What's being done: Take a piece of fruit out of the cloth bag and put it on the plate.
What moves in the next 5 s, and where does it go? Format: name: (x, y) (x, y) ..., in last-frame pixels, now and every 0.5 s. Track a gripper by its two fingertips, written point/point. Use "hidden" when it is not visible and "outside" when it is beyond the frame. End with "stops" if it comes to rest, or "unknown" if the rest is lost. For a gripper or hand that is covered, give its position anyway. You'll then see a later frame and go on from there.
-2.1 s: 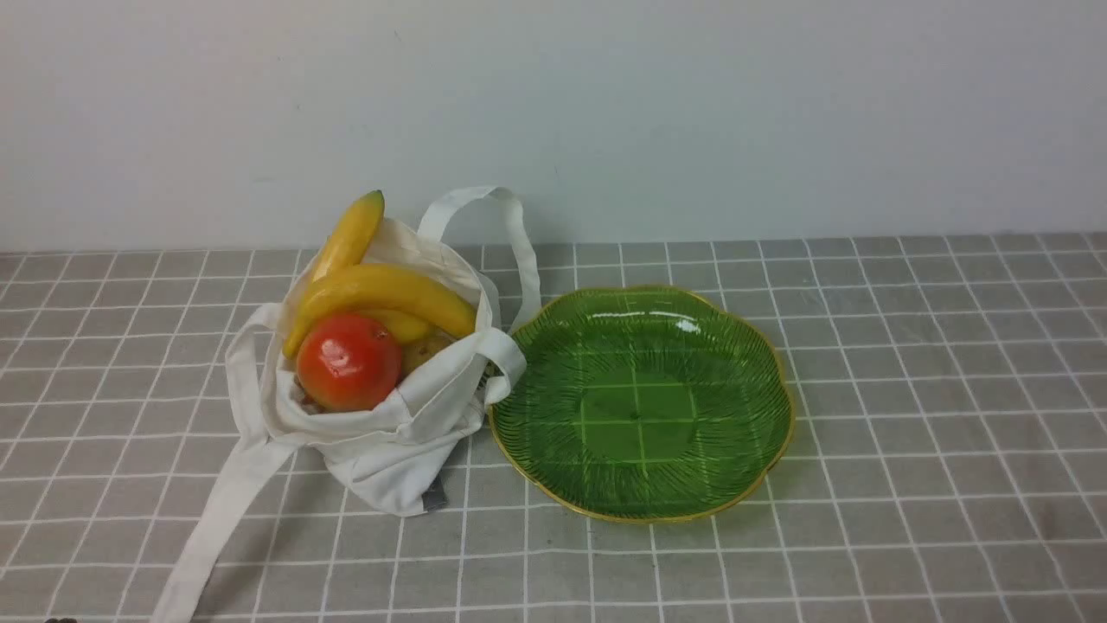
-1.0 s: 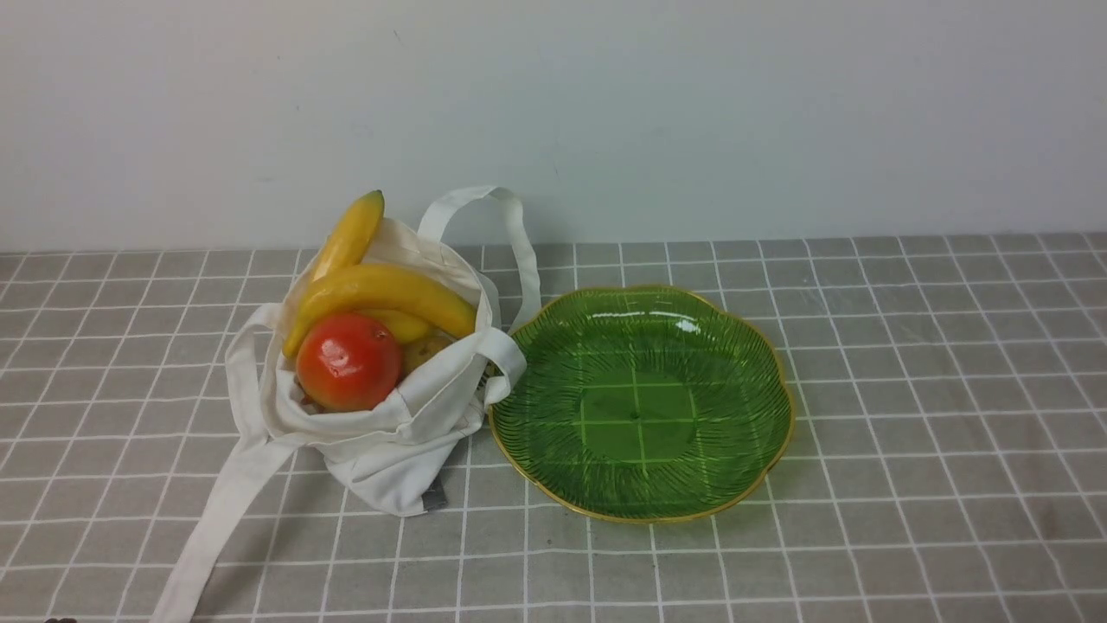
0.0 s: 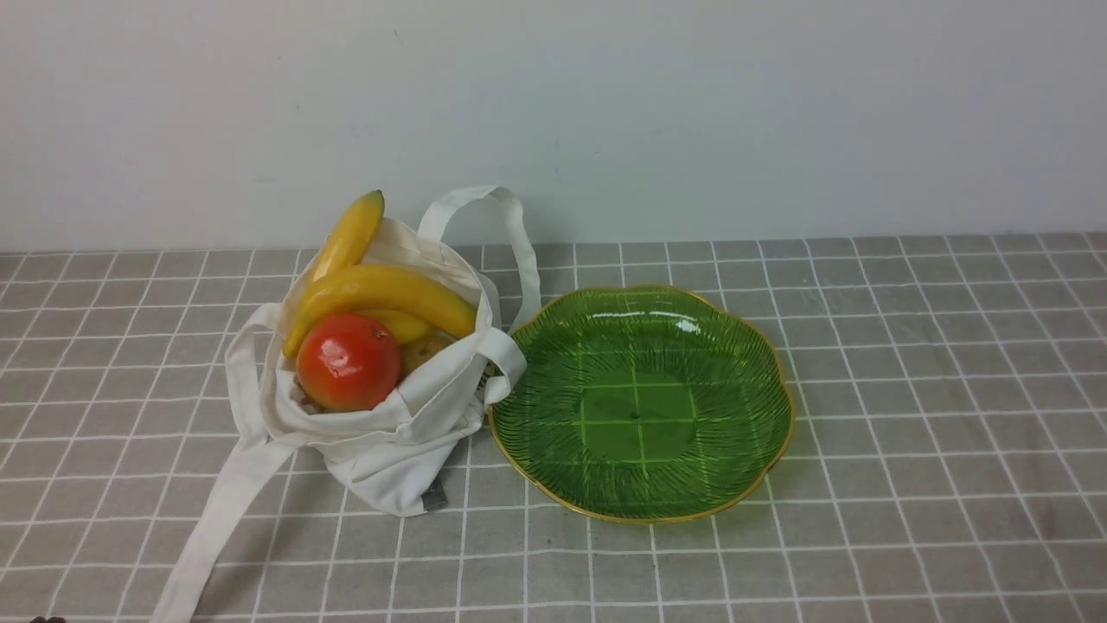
yellow banana: (375, 296) (375, 296) (375, 296) (376, 296) (378, 296) (380, 296) (372, 262) (358, 204) (443, 163) (615, 295) (612, 365)
robot's left gripper: outside (122, 606)/(122, 606) (101, 449)/(101, 449) (234, 378)/(261, 377) (247, 287)/(314, 290) (302, 307)/(362, 308) (322, 288)/(354, 289) (259, 211)/(296, 218) (309, 197)/(346, 190) (541, 313)/(574, 310) (495, 286)/(562, 289)

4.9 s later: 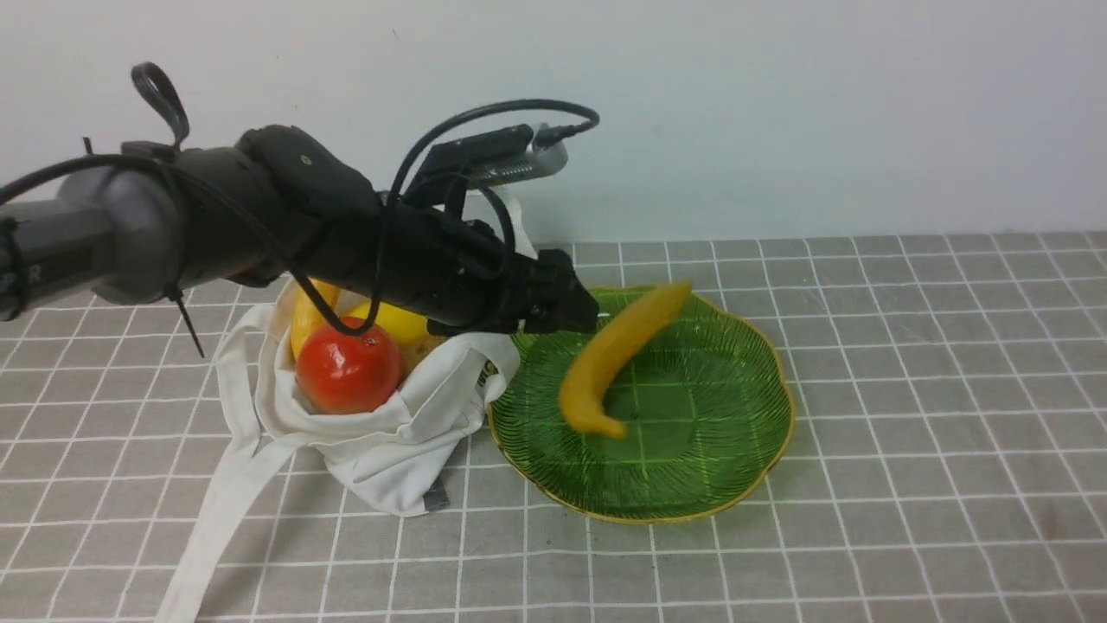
yellow banana: (614, 355) (605, 405) stops
robot's left gripper: (526, 319)/(592, 318) (278, 176)/(297, 176) (203, 231)/(203, 231) (159, 457)/(159, 457) (126, 532)/(126, 532) (96, 550)/(96, 550) outside outside stops

